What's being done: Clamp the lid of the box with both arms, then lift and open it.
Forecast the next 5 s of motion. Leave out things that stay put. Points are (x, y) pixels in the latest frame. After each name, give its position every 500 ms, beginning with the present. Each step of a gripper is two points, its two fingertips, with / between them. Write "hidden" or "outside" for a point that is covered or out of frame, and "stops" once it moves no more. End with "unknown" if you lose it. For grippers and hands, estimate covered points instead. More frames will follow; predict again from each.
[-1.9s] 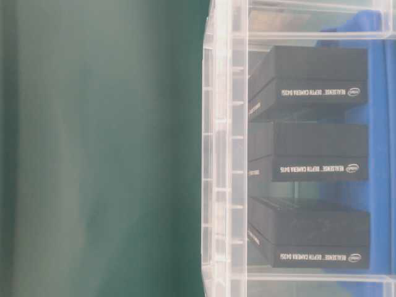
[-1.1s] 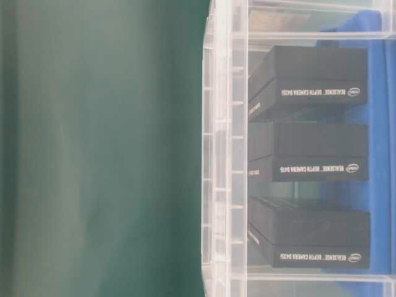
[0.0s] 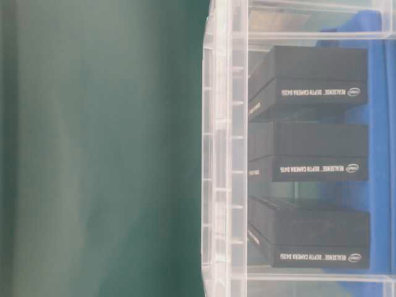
clear plastic box lid: (215, 155) (215, 155) (215, 155) (215, 155) (215, 155) (215, 155) (215, 155) (215, 155) (214, 156) (202, 157) (189, 156)
right gripper: outside outside outside outside outside outside (238, 2)/(238, 2) (238, 2)/(238, 2) (239, 4)/(239, 4) (225, 5)/(225, 5) outside

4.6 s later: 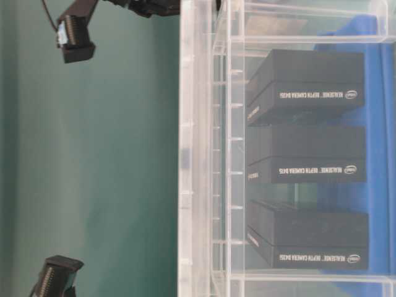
clear plastic box lid: (196, 157) (187, 156) (177, 155) (169, 154) (167, 152) (176, 150) (176, 148) (178, 148) (225, 148) (334, 148) hidden

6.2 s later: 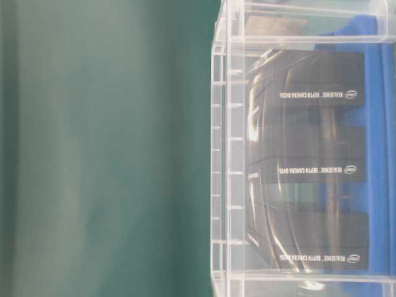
left gripper: outside outside outside outside outside outside outside (20, 291)/(20, 291) (40, 289)/(40, 289) (59, 286)/(59, 286) (74, 291)/(74, 291)
right gripper: outside outside outside outside outside outside outside (46, 41)/(55, 34) (69, 32)/(76, 27) (91, 23)/(97, 19) (107, 21)/(114, 18)

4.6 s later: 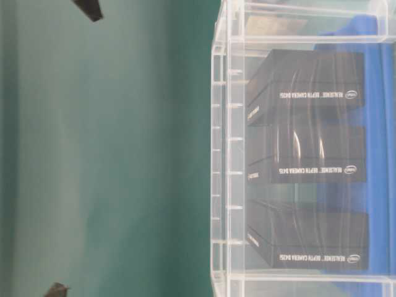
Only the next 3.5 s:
left gripper: (62, 286)/(62, 286) (75, 291)/(75, 291) (78, 291)/(78, 291) (79, 292)/(79, 292) outside outside outside outside
right gripper: (95, 21)/(101, 18) (108, 21)/(114, 18) (109, 22)/(116, 19) (109, 23)/(116, 20) (103, 25)/(110, 22) stops

